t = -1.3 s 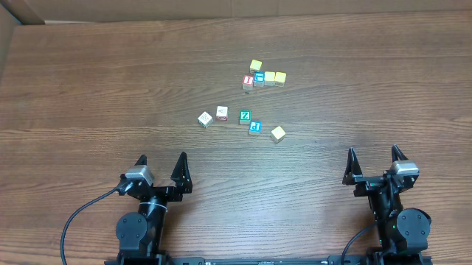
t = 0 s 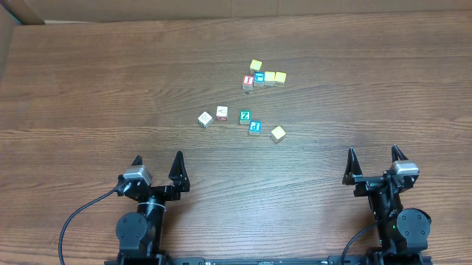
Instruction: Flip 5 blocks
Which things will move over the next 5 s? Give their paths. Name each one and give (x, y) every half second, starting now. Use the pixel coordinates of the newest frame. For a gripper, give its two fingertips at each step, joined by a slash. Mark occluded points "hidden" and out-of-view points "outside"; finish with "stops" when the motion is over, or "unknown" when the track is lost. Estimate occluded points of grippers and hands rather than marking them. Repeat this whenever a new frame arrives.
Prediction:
robot's left gripper: (143, 158)/(178, 154) (143, 158)/(178, 154) (143, 158)/(178, 154) (143, 158)/(178, 154) (142, 158)/(177, 154) (137, 156)/(177, 158) (132, 119)/(176, 118) (132, 91)/(177, 90) (152, 95)/(159, 94) (116, 109)/(157, 94) (115, 113)/(156, 98)
robot's right gripper: (351, 150)/(391, 147) (351, 150)/(391, 147) (351, 150)/(391, 147) (351, 150)/(391, 146) (351, 150)/(391, 147) (349, 150)/(386, 147) (370, 131)/(414, 127) (367, 86)/(412, 92) (319, 96)/(326, 97) (273, 121)/(297, 120) (271, 128)/(293, 126)

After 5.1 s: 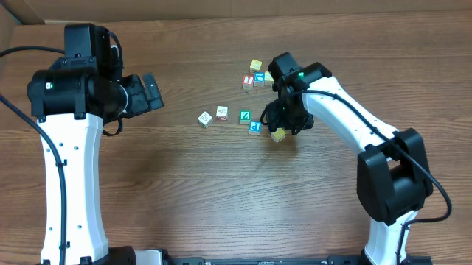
pale yellow block: (278, 134) (280, 135) (281, 136) (283, 137) (282, 154) (274, 155) stops
robot's left gripper: (116, 113)/(157, 98) (121, 114)/(160, 99) (123, 117)/(162, 103) (123, 117)/(162, 103) (123, 118)/(163, 104) (123, 118)/(163, 104) (123, 118)/(163, 104) (124, 118)/(163, 104) (124, 118)/(163, 103) (139, 111)/(149, 107) (154, 105)/(154, 105)
robot's right gripper: (271, 130)/(293, 127) (274, 142)/(293, 138) (273, 135)/(285, 132) (279, 137)/(287, 135) (276, 155)/(285, 155) (268, 165)/(277, 164) (267, 156)/(276, 156) (268, 158)/(279, 157) (266, 157)/(287, 156) (256, 130)/(260, 129) (247, 146)/(249, 146)

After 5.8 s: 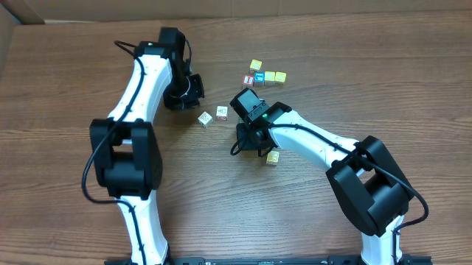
white patterned block: (205, 119) (213, 127) (217, 129) stops
white picture block: (222, 113) (228, 111) (234, 109) (235, 108) (233, 108) (229, 107) stops
green Z block: (245, 117) hidden hidden (246, 105) (244, 104) (227, 99) hidden hidden (212, 101) hidden hidden
robot's left gripper: (197, 106)/(197, 106) (215, 119)/(215, 119) (238, 110)/(238, 110) (229, 89)/(230, 89) (253, 105)/(253, 105) (222, 94)/(224, 93) (211, 107)/(214, 106) (208, 118)/(219, 115) (206, 126)/(219, 123) (204, 128)/(224, 126) (212, 129)/(229, 128)
robot's right gripper: (250, 142)/(252, 142) (246, 132)/(251, 132) (246, 108)/(259, 110) (267, 94)/(280, 97) (271, 103)/(280, 105) (262, 107)/(279, 110) (249, 111)/(274, 114) (251, 114)/(277, 117) (269, 113)/(299, 118) (291, 115)/(322, 122) (291, 116)/(323, 123)

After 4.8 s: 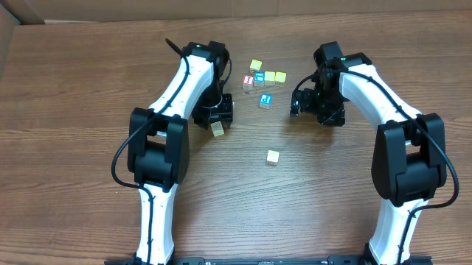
white patterned block: (217, 129) (217, 129) (221, 130) (231, 135) (237, 141) (246, 138) (252, 144) (253, 147) stops
robot's left gripper: (210, 129)/(227, 127) (213, 128)/(227, 127) (215, 128)/(226, 128) (230, 135)/(236, 135) (236, 139)/(242, 140) (245, 139)/(251, 139) (250, 141)/(256, 141) (250, 151)/(258, 151) (244, 147)/(259, 147) (241, 119)/(241, 119) (246, 134)/(246, 134)
robot's right gripper: (291, 116)/(323, 123) (292, 116)/(323, 123) (293, 116)/(325, 123) (295, 118)/(327, 125) (297, 120)/(330, 126) (310, 135)/(323, 137) (314, 158)/(314, 158) (303, 158)/(303, 158) (300, 158)/(300, 158) (291, 164)/(291, 164) (284, 161)/(284, 161)

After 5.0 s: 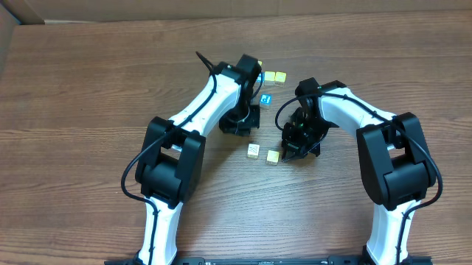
robot's left gripper: (246, 134)/(246, 134) (249, 144)/(249, 144) (249, 147)/(249, 147) (239, 142)/(239, 142) (251, 149)/(251, 149) (243, 145)/(243, 145) (237, 153)/(237, 153) (247, 153)/(247, 153) (247, 149)/(247, 149) (245, 147)/(246, 147) (246, 156)/(246, 156)
robot's right gripper: (284, 161)/(284, 161) (282, 158)/(282, 158) (281, 156)/(281, 156) (282, 158)/(282, 158) (281, 158)/(282, 158) (281, 157)/(281, 157) (281, 157)/(281, 158) (274, 159)/(274, 159) (272, 157)/(273, 158) (273, 159)/(274, 159) (273, 162)/(274, 162)

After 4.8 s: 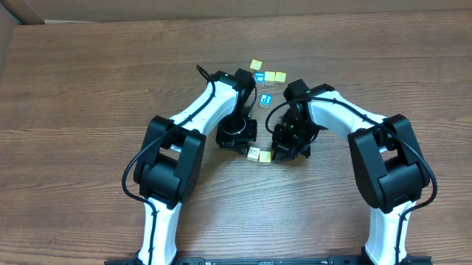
robot's left gripper: (245, 154)/(245, 154) (243, 158)/(243, 158) (252, 126)/(252, 126) (254, 139)/(254, 139) (251, 145)/(251, 145) (249, 149)/(249, 149) (252, 147)/(252, 147) (254, 149)/(254, 149) (254, 149)/(254, 149) (243, 130)/(243, 130) (243, 156)/(243, 156)
robot's right gripper: (274, 162)/(274, 162) (273, 162)/(273, 162) (276, 159)/(276, 159) (291, 147)/(292, 147) stops

